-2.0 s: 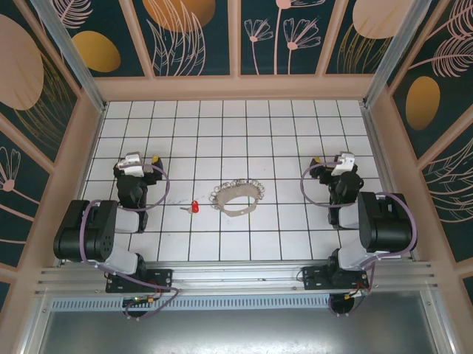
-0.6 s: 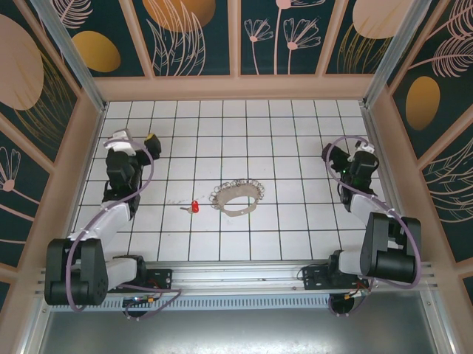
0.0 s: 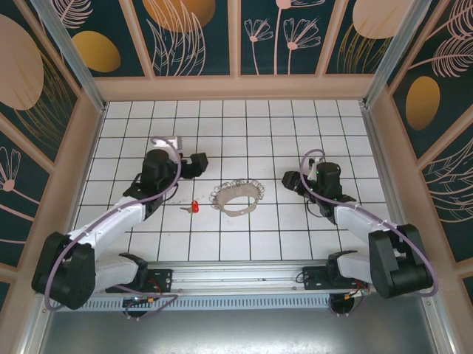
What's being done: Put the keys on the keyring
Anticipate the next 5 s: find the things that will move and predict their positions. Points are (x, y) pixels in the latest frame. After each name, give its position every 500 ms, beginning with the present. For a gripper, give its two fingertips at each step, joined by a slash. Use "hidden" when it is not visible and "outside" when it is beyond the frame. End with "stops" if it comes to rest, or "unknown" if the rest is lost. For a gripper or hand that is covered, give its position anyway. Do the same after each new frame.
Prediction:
robot's left gripper: (182, 155)/(203, 154) (208, 155)/(231, 161) (203, 155)/(227, 160) (202, 155)/(226, 161) (216, 161)/(236, 169) (240, 175)/(254, 185) (246, 180)/(257, 187) (248, 186)/(256, 191) stops
robot's right gripper: (285, 176)/(297, 181) (270, 190)/(277, 194) (261, 191)/(266, 193) (255, 180)/(258, 181) (258, 169)/(277, 175) (281, 172)/(300, 180) (284, 178)/(301, 185) stops

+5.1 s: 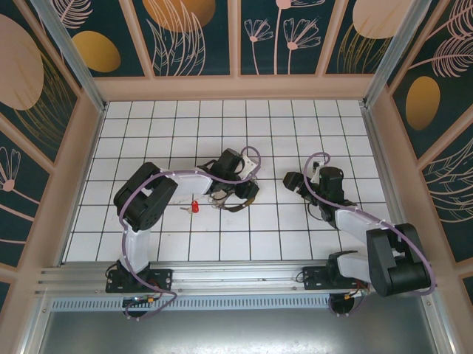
metal key organizer with rings: (234, 192) (234, 192) (233, 192) (240, 186) (256, 170) (260, 148) (268, 146) stops
robot's left gripper: (251, 186)/(257, 191) (253, 186)/(258, 190) (256, 188)/(256, 189) (260, 172)/(261, 172) (262, 149)/(262, 149) (260, 126)/(260, 126) (266, 119)/(267, 119) stops
robot's right gripper: (286, 177)/(301, 184) (286, 178)/(300, 186) (285, 177)/(301, 186) (287, 151)/(304, 160) (294, 134)/(308, 141) (288, 129)/(295, 130) (285, 123)/(288, 122) (278, 122)/(280, 120) (276, 124)/(278, 122) (275, 122)/(276, 119) (272, 121)/(273, 119)

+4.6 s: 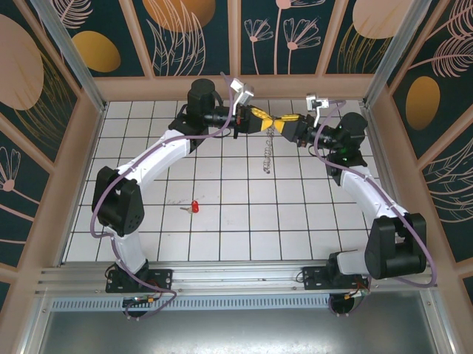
metal key organizer with rings: (269, 147) (267, 149) (265, 151) (266, 149) (267, 146) (269, 139) (269, 127) (264, 120) (260, 122) (259, 122) (254, 122)
robot's left gripper: (270, 121)/(270, 121) (269, 119)/(269, 119) (269, 119)/(269, 120) (262, 103)/(267, 113) (260, 119)/(262, 125) (258, 112)/(257, 118) (256, 99)/(253, 104) (255, 97)/(252, 103) (255, 97)/(253, 102) (257, 96)/(254, 102) (258, 94)/(256, 99)
robot's right gripper: (275, 122)/(276, 120) (272, 121)/(273, 120) (272, 122)/(272, 122) (275, 125)/(275, 125) (276, 118)/(276, 118) (276, 111)/(276, 111) (279, 94)/(279, 93) (273, 89)/(273, 89) (268, 91)/(268, 91) stops

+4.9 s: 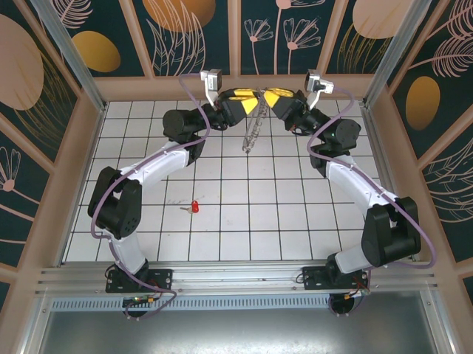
metal key organizer with rings: (255, 122) (252, 122) (248, 122) (255, 128) (261, 129) (263, 131) (264, 133) (265, 136) (266, 137) (265, 136) (262, 128)
robot's left gripper: (258, 94)/(255, 100) (259, 93)/(257, 97) (257, 94)/(257, 94) (263, 97)/(263, 97) (264, 100)/(264, 100) (264, 107)/(265, 107) (266, 109)/(266, 109) (266, 109)/(266, 109) (267, 108)/(267, 108) (266, 100)/(267, 107) (252, 84)/(257, 93)
robot's right gripper: (267, 92)/(267, 92) (265, 93)/(265, 93) (263, 95)/(263, 95) (268, 95)/(271, 90) (280, 103)/(286, 98) (282, 117)/(285, 112) (272, 121)/(273, 117) (270, 116)/(271, 112) (269, 112)/(269, 112) (271, 110)/(271, 110) (273, 103)/(273, 103)

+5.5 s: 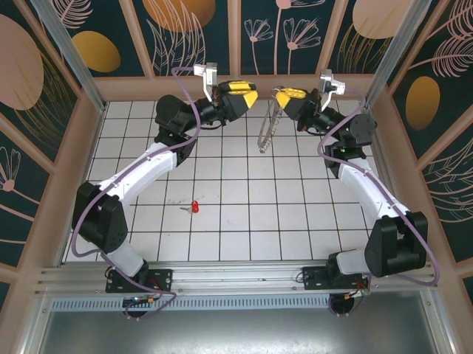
robot's left gripper: (254, 86)/(255, 93) (259, 90)/(258, 94) (259, 88)/(258, 92) (259, 88)/(259, 92) (262, 90)/(261, 94) (263, 91)/(263, 95) (264, 91)/(264, 95) (265, 91)/(264, 95) (265, 90)/(264, 93) stops
robot's right gripper: (279, 93)/(279, 93) (278, 90)/(278, 90) (276, 90)/(276, 90) (274, 90)/(274, 90) (274, 90)/(274, 90) (274, 90)/(274, 90) (274, 90)/(274, 90) (273, 91)/(273, 91) (270, 92)/(270, 92) stops

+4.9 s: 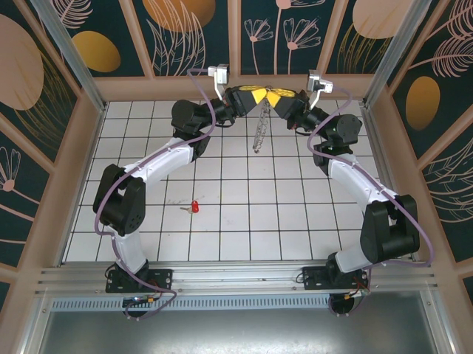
metal key organizer with rings: (262, 120) (265, 127) (267, 133) (268, 138) (268, 142) (269, 138) (269, 137) (267, 140) (267, 140) (268, 138) (271, 135)
robot's left gripper: (264, 91)/(264, 91) (267, 95)/(267, 95) (271, 100)/(272, 100) (269, 115)/(269, 115) (270, 114)/(270, 115) (270, 109)/(270, 109) (269, 110)/(269, 111) (270, 111)/(270, 111) (271, 112)/(271, 112) (271, 112)/(271, 112) (271, 103)/(272, 111)
robot's right gripper: (269, 93)/(269, 93) (279, 93)/(282, 86) (284, 104)/(290, 99) (285, 120)/(287, 116) (281, 122)/(283, 119) (285, 125)/(286, 121) (278, 123)/(279, 118) (277, 117)/(277, 113) (273, 115)/(274, 112) (274, 114)/(274, 114) (279, 111)/(279, 111)

